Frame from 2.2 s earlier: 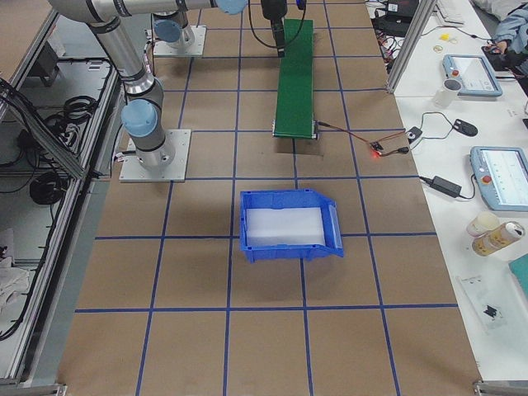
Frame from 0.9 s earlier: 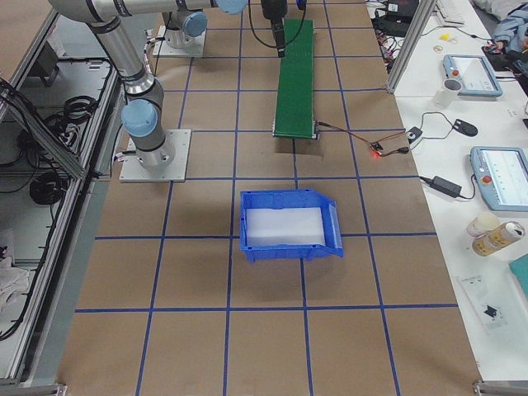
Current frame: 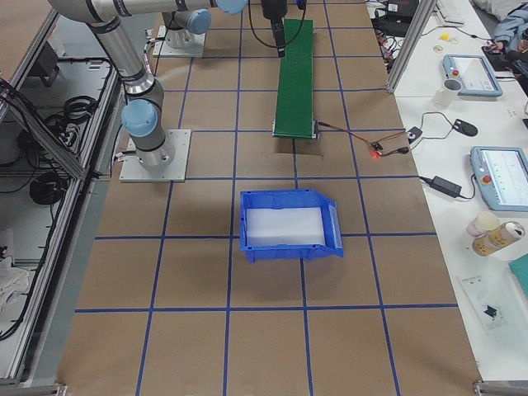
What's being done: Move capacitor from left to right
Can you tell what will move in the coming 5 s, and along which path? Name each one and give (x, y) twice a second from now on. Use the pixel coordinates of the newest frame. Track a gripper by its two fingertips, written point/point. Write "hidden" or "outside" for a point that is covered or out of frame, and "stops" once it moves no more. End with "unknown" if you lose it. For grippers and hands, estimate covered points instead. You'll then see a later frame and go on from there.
robot's left gripper: outside outside/(275, 5) (273, 0)/(272, 4) outside outside outside (306, 8)/(304, 11) (304, 18)/(304, 21) (304, 22)/(304, 25) (305, 17)/(306, 23) outside/(303, 5)
robot's right gripper: (279, 43)/(282, 57) (279, 43)/(282, 57) (279, 43)/(282, 58) (280, 43)/(282, 58) (280, 43)/(283, 58) (280, 43)/(283, 58) (279, 43)/(282, 58) (279, 43)/(282, 58) (280, 44)/(282, 58) (290, 64)/(293, 79) (305, 92)/(307, 109)

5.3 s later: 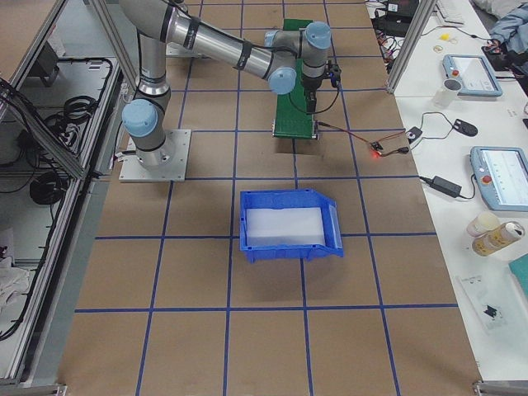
robot's left gripper: outside/(300, 2) outside/(300, 3) outside/(299, 5) outside/(298, 7) (296, 1)/(297, 9) (296, 1)/(297, 9) (299, 1)/(298, 10) outside/(297, 9) outside/(292, 6) outside outside
robot's right gripper: (307, 97)/(309, 114) (300, 103)/(301, 120) (298, 103)/(297, 120) (299, 99)/(298, 118) (297, 100)/(299, 119) (296, 101)/(298, 119) (297, 101)/(297, 120) (298, 99)/(297, 118) stops

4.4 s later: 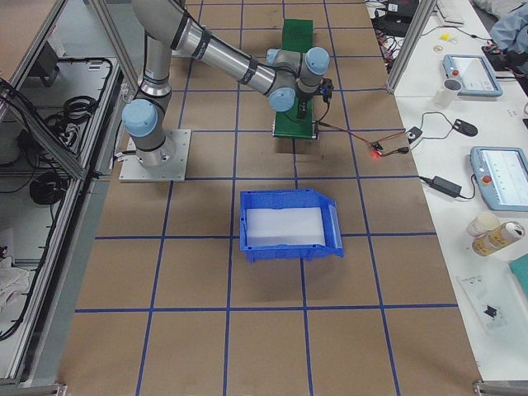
small dark cylindrical capacitor: (301, 119) (302, 118) (302, 117) (302, 117) (301, 118) (303, 123) (308, 139) (306, 166) (300, 199) (294, 226) (290, 224)
robot's right gripper: (299, 99)/(299, 118) (300, 98)/(300, 117) (304, 95)/(303, 114) (305, 98)/(304, 115) (302, 108)/(302, 119) (301, 117)/(302, 123) (308, 131)/(309, 138) (307, 178)/(310, 186) (295, 220)/(298, 228) (291, 219)/(295, 229) (286, 163)/(294, 186)

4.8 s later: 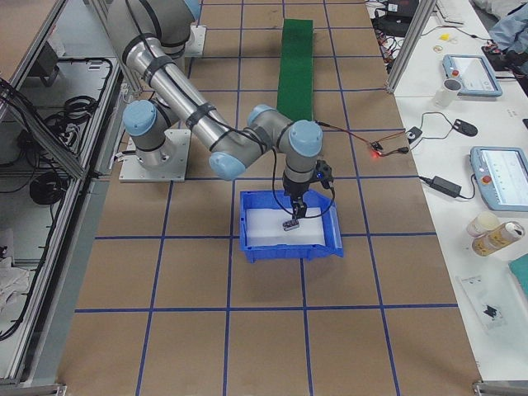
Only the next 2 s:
robot's right gripper: (288, 194)/(295, 215) (286, 125)/(295, 146) (282, 67)/(289, 82) (275, 51)/(281, 65) (275, 51)/(281, 64)

